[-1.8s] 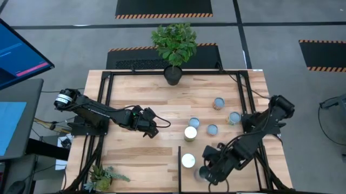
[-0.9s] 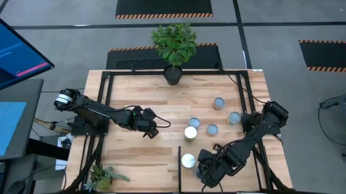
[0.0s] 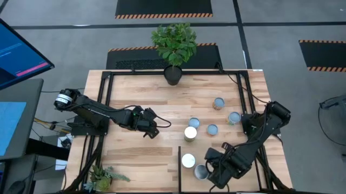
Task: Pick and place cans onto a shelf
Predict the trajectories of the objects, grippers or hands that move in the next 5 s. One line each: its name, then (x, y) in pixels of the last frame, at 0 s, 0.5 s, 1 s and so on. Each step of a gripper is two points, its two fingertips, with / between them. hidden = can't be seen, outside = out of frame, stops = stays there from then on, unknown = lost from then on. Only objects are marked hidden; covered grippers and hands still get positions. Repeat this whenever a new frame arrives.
large silver can: (201, 172) (201, 172) (197, 175) (195, 176) (192, 177) stops
robot's right gripper: (214, 164)/(215, 163) (211, 166)/(211, 166) (204, 172)/(204, 171) (199, 172)/(199, 171) (196, 173)/(196, 172) (195, 173)/(195, 172) (195, 171)/(195, 170) (210, 149)/(210, 148) (215, 114)/(215, 113) (197, 126)/(197, 124) (189, 127)/(189, 122)

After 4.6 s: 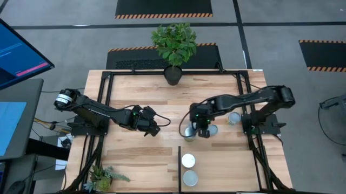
large can with shiny lid: (190, 134) (188, 136) (185, 137) (183, 137) (185, 131) (195, 138) (211, 154) (204, 157) (203, 161) stops
robot's right gripper: (195, 129)/(195, 126) (187, 127)/(187, 121) (186, 132)/(186, 127) (185, 131)/(185, 129) (186, 125)/(186, 125) (201, 134)/(201, 134) (213, 148)/(213, 148) (208, 153)/(208, 152) (207, 157)/(207, 157) (207, 160)/(207, 160) (210, 156)/(210, 156)

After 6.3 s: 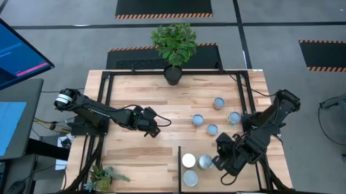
can with green and yellow label: (234, 119) hidden hidden hidden hidden hidden (223, 139) (222, 146) (221, 153) (221, 161) (221, 161)
robot's right gripper: (216, 150)/(217, 150) (228, 121)/(229, 120) (231, 121)/(235, 118) (229, 121)/(235, 116) (227, 121)/(233, 118) (227, 121)/(228, 121) (223, 138)/(223, 138) (225, 153)/(225, 153) (219, 162)/(219, 162) stops

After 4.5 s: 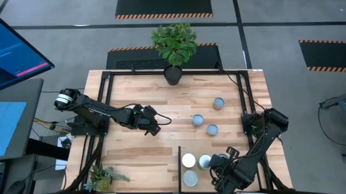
robot's right gripper: (219, 165)/(220, 163) (218, 165)/(219, 163) (219, 160)/(220, 158) (219, 124)/(220, 124) (222, 102)/(223, 101) (215, 100)/(217, 99) (215, 102)/(216, 101) (217, 106)/(220, 102) (216, 109)/(220, 103) (218, 111)/(218, 111) (227, 124)/(227, 124)

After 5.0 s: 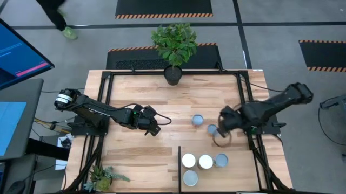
robot's right gripper: (227, 124)/(227, 124) (238, 151)/(238, 151) (238, 158)/(238, 158) (232, 164)/(233, 162) (232, 167)/(233, 165) (222, 150)/(222, 148) (200, 123)/(201, 121) (197, 127)/(197, 124) (195, 127)/(195, 125) (194, 124)/(194, 121) (198, 126)/(198, 124)

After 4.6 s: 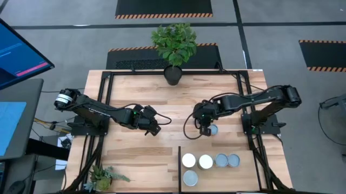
can with blue and pink label: hidden hidden hidden hidden hidden hidden hidden hidden hidden (206, 127) (223, 157)
robot's right gripper: (197, 123)/(197, 121) (199, 126)/(199, 124) (197, 129)/(197, 127) (194, 130)/(195, 127) (193, 132)/(195, 123) (198, 127)/(200, 119) (197, 126)/(199, 118) (197, 120)/(199, 116) (199, 120)/(199, 120) (209, 130)/(209, 130) (228, 160)/(228, 159)

